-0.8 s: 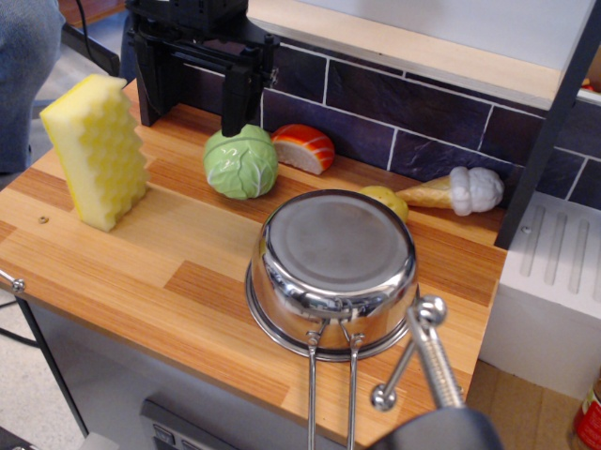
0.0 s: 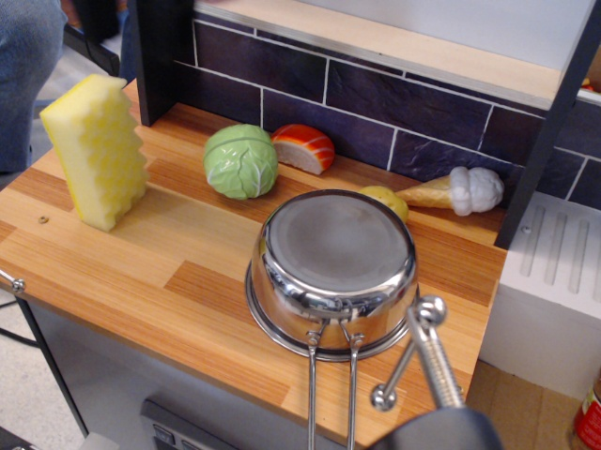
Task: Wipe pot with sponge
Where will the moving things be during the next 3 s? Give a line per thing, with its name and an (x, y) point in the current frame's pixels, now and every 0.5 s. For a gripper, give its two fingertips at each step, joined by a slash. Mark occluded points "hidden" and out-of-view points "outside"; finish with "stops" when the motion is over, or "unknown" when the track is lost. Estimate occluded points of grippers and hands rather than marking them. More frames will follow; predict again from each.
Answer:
yellow sponge: (97, 152) (97, 152) (98, 154) (99, 157) (153, 163) (219, 171) (286, 178)
black robot gripper: (101, 40)/(170, 60) (36, 60)/(97, 80) (43, 90)/(98, 111) (67, 124)/(116, 145) (135, 133)/(181, 153) (213, 136)/(256, 155) (292, 139)/(332, 157)

